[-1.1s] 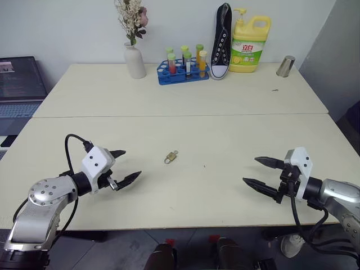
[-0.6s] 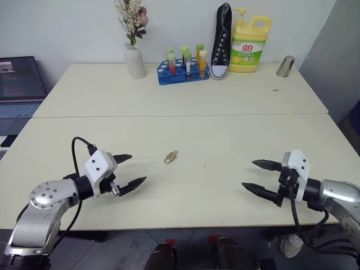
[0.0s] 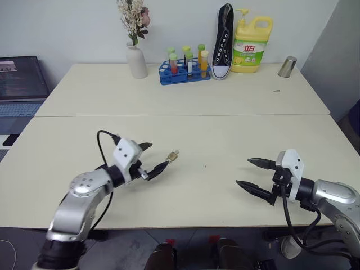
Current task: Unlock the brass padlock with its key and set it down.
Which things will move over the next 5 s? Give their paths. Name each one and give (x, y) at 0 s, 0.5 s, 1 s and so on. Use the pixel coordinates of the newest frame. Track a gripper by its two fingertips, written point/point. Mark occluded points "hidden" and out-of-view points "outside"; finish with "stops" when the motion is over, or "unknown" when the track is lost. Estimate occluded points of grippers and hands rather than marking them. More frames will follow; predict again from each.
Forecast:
brass padlock: (170, 157) (170, 157) (173, 156) (178, 158) (201, 160) (202, 160) stops
small silver key: (175, 152) (175, 152) (178, 152) (185, 155) (211, 160) (212, 161) (213, 161) (214, 165) stops
left gripper: (152, 144)/(169, 161) (162, 148)/(177, 162) (173, 148)/(182, 157) (184, 153)/(187, 159) (211, 155)/(209, 164) (213, 155)/(211, 164) (214, 156)/(211, 165) stops
right gripper: (247, 160)/(236, 181) (243, 159)/(231, 180) (241, 159)/(229, 181) (239, 159)/(227, 181) (235, 159)/(223, 181) (223, 155)/(216, 170) (214, 157)/(211, 165) (213, 164)/(212, 166) (212, 164)/(212, 166) (213, 160)/(210, 168) (214, 156)/(208, 171)

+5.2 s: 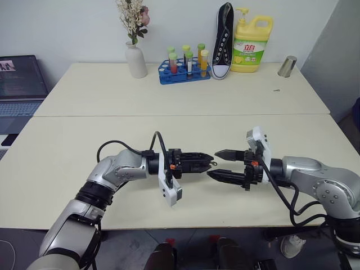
brass padlock: (202, 163) (204, 163) (204, 163) (205, 163) (206, 163) (206, 164) (207, 164) (209, 164) (210, 163) (211, 166) (210, 168)
left gripper: (214, 158)/(211, 167) (214, 159)/(212, 167) (214, 159)/(212, 167) (210, 142)/(211, 163) (203, 142)/(204, 155) (202, 159)/(202, 161) (206, 168)/(206, 171) (208, 165)/(208, 167) (208, 160)/(208, 163) (190, 151)/(190, 173) (188, 147)/(188, 177)
right gripper: (214, 154)/(206, 173) (207, 156)/(203, 169) (205, 159)/(203, 167) (207, 161)/(205, 166) (208, 162)/(206, 167) (208, 163)/(206, 168) (209, 163)/(207, 168) (210, 163)/(208, 169) (210, 164)/(209, 170) (212, 167)/(210, 173) (212, 169)/(210, 175)

